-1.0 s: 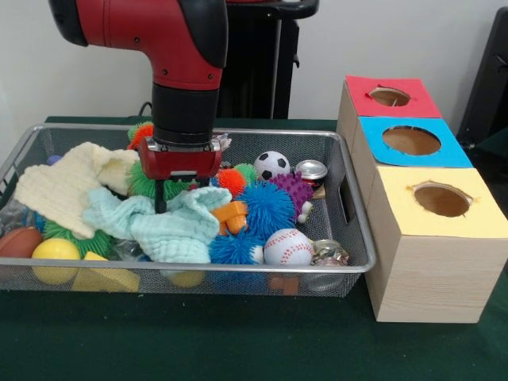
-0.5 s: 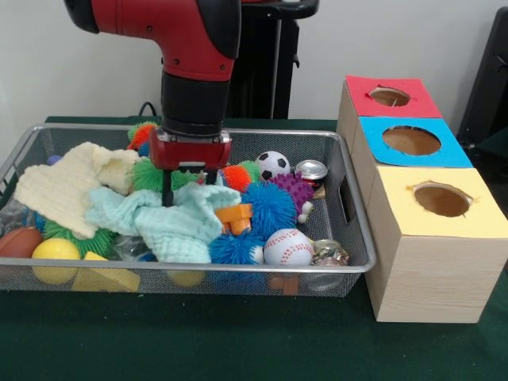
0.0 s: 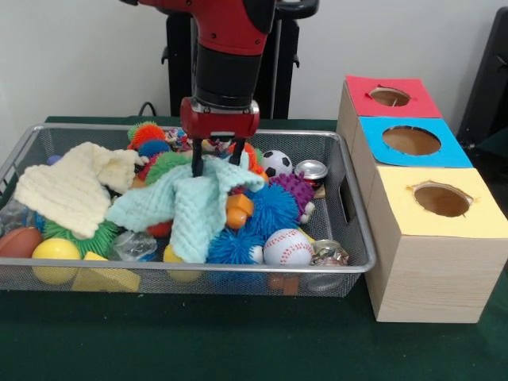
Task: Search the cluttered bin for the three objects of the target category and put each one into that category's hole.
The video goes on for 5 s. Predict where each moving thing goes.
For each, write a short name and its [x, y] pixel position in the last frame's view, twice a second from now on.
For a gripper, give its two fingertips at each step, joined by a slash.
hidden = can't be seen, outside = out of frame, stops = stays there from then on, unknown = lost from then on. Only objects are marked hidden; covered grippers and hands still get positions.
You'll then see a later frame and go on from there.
mint green cloth: [187, 200] [191, 195] [197, 190] [227, 180] [230, 185] [222, 186] [210, 193] [155, 203] [148, 217] [162, 218] [186, 213]
orange plastic toy: [228, 211] [221, 210] [221, 210] [215, 213] [214, 216] [210, 219] [202, 225] [136, 226] [131, 248] [141, 247] [162, 241]
green spiky ball: [171, 175] [174, 173] [175, 172] [176, 180] [175, 183] [172, 184] [166, 187] [138, 187] [140, 199] [142, 198] [152, 195]
yellow smiley ball: [184, 261] [181, 264] [181, 264] [181, 264] [181, 264] [181, 264] [181, 264] [154, 262] [164, 264] [172, 264] [185, 264]
red ball: [159, 220] [159, 220] [158, 220] [155, 220] [153, 221] [151, 221] [145, 221] hidden hidden hidden [127, 219]
crumpled multicolored wrapper: hidden [221, 231] [221, 231] [218, 233] [218, 235] [216, 236] [214, 237] [205, 237] [204, 237] [210, 236] [220, 235]
gripper: [224, 178]/[199, 179] [221, 167]/[196, 168] [229, 164]/[203, 165] [265, 163]/[241, 165] [272, 179]/[248, 180] [255, 191]/[229, 192] [240, 195]/[214, 197] [183, 219]/[154, 221] [182, 226]/[153, 229] [194, 228]/[165, 232] [230, 222]/[203, 226]

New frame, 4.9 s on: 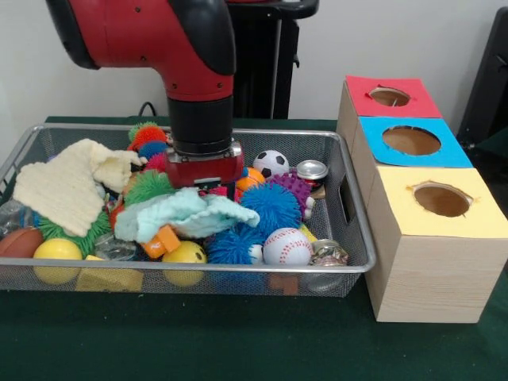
mint green cloth: [183, 214] [208, 206] [210, 200] [210, 197] [206, 183] [190, 175] [179, 175] [186, 182] [192, 187] [195, 184] [195, 184]
orange plastic toy: [160, 242] [178, 232] [179, 232] [177, 232] [174, 233] [171, 235] [159, 246] stops
green spiky ball: [151, 194] [160, 199] [160, 199] [160, 199] [158, 200] [156, 202] [156, 206] stops
large blue spiky ball: [268, 210] [296, 210] [297, 210] [294, 210] stops
purple spiky toy: [290, 195] [306, 197] stops
crumpled multicolored wrapper: [217, 236] [243, 225] [245, 223] [243, 222] [240, 219] stops
gripper: [223, 224]/[196, 228] [253, 217]/[227, 220] [258, 210]/[232, 210] [254, 205]/[227, 204] [240, 162]/[213, 160] [183, 134]/[156, 130] [152, 148]/[126, 145] [171, 162]/[144, 161] [182, 154]/[153, 153] [132, 140]/[102, 139] [79, 139]/[51, 137]

